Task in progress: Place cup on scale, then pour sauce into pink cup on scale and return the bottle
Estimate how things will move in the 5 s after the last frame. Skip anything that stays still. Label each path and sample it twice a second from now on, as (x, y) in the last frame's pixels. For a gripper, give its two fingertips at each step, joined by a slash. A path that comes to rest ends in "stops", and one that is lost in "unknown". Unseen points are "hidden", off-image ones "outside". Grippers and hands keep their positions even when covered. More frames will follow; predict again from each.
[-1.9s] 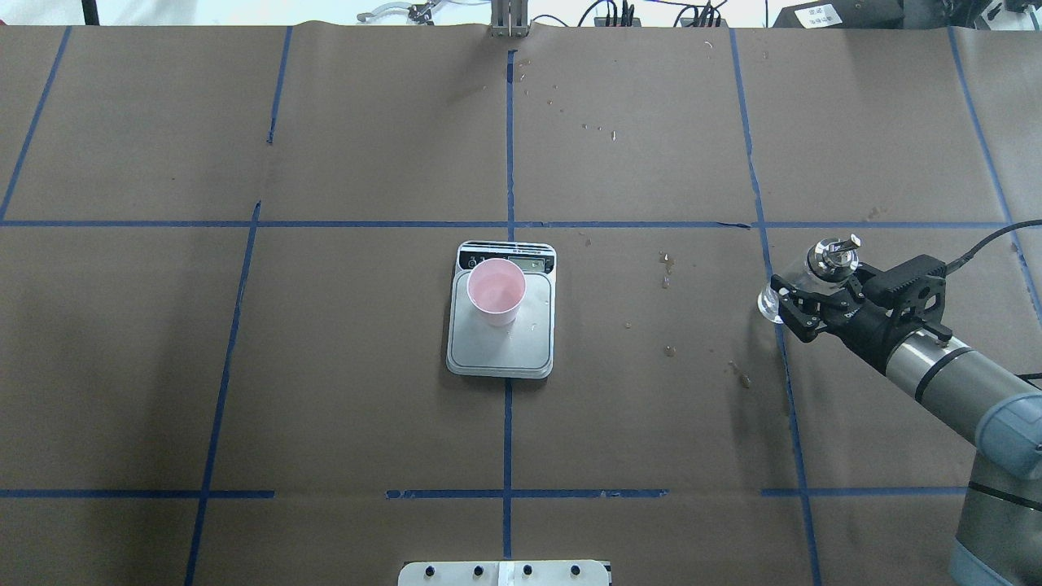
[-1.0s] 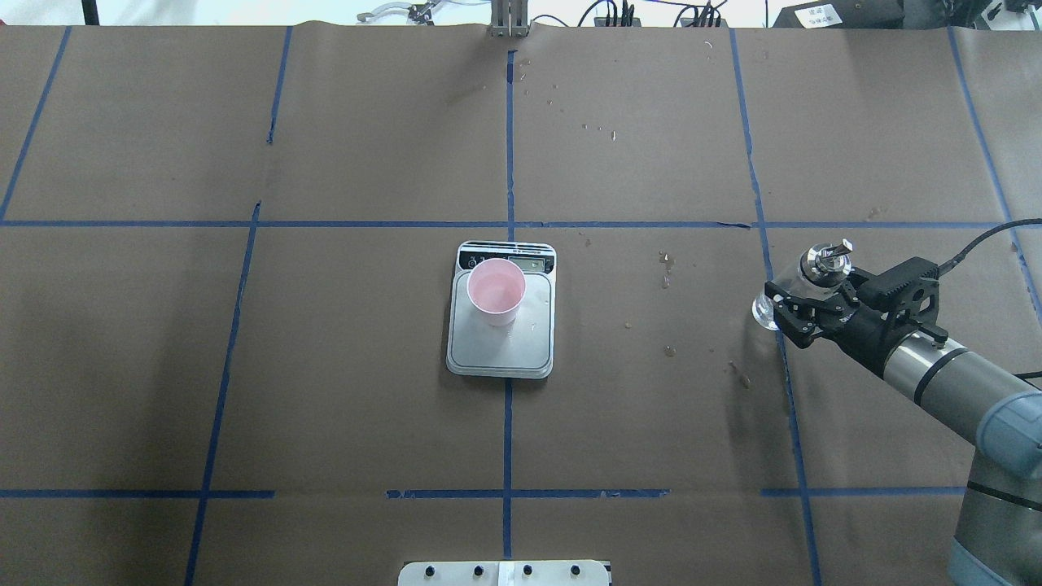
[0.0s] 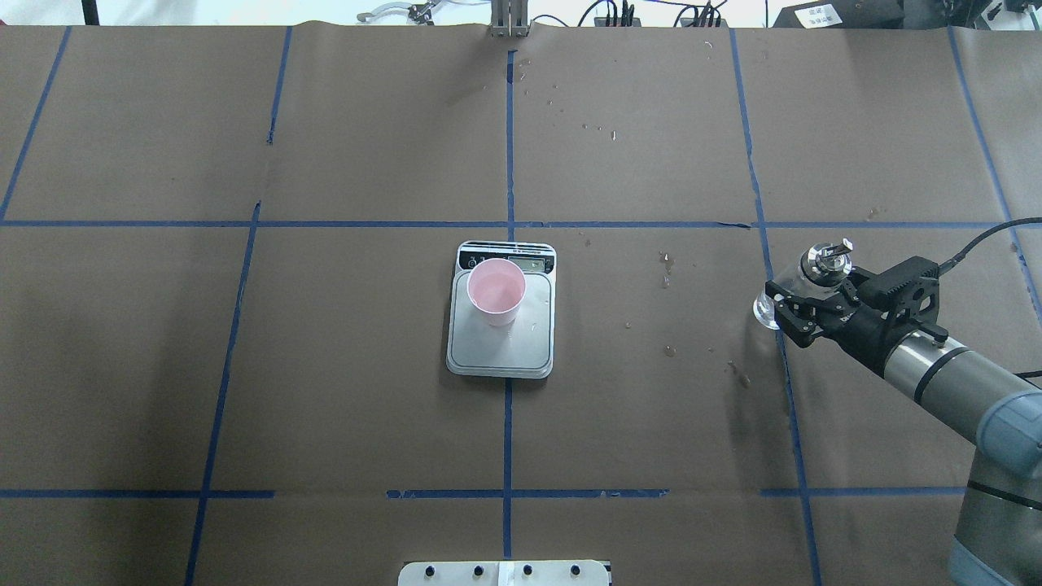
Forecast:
robot's right gripper: (767, 285)/(803, 267) (767, 285)/(805, 266) (765, 287)/(808, 266) (764, 290)/(816, 265) (768, 297)/(821, 272) (779, 315)/(830, 287) (800, 341)/(850, 310) (813, 374)/(865, 340) (850, 395)/(908, 362) (897, 361)/(961, 339) (966, 267)/(1033, 242)

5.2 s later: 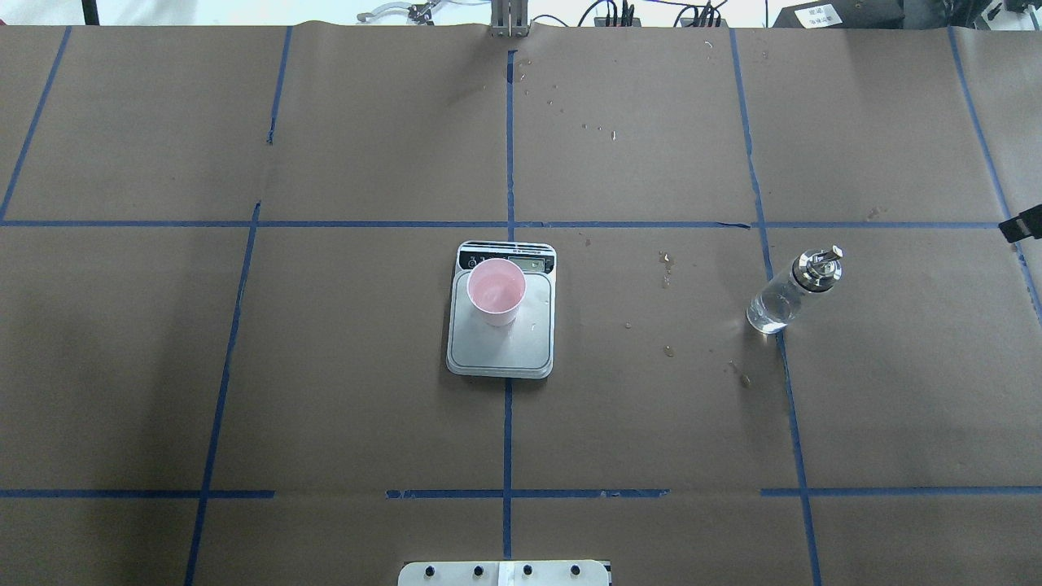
robot's right gripper: (1004, 236)/outside outside outside outside outside outside outside outside outside stops

